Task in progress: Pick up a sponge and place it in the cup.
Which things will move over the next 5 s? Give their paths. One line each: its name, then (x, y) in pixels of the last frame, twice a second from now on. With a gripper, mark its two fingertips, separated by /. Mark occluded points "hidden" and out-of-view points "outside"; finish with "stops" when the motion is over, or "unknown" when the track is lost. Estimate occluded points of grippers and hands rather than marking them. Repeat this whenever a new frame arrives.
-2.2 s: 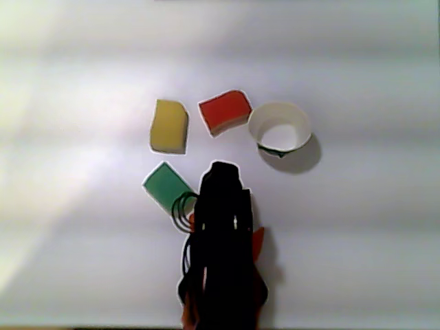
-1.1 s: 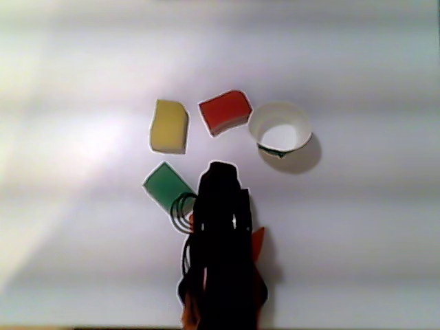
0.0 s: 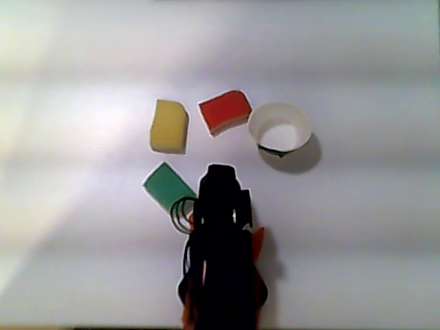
red sponge: (225, 112) (225, 112) (225, 112) (225, 112) (225, 112) (224, 110) (223, 106) (219, 94) (243, 100) (268, 111) (272, 119)
black robot gripper: (221, 184)/(221, 190) (218, 155)/(221, 168) (215, 125)/(221, 147) (214, 96)/(223, 132) (214, 96)/(224, 133) (216, 100)/(222, 127) (216, 101)/(220, 117) (213, 87)/(218, 103) (237, 93)/(241, 109) (262, 101)/(265, 119) (264, 96)/(269, 121)

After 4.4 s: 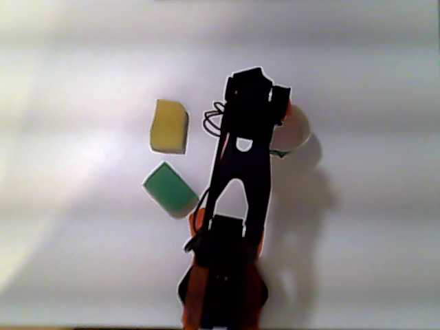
red sponge: (267, 109) (271, 117) (275, 125) (277, 129) stops
black robot gripper: (261, 102)/(265, 118) (263, 97)/(268, 120) (265, 93)/(272, 122) (240, 86)/(242, 109) (218, 104)/(218, 110) (219, 117)/(219, 122) (221, 143)/(221, 148) (224, 173)/(224, 179) (223, 178)/(223, 184) stops

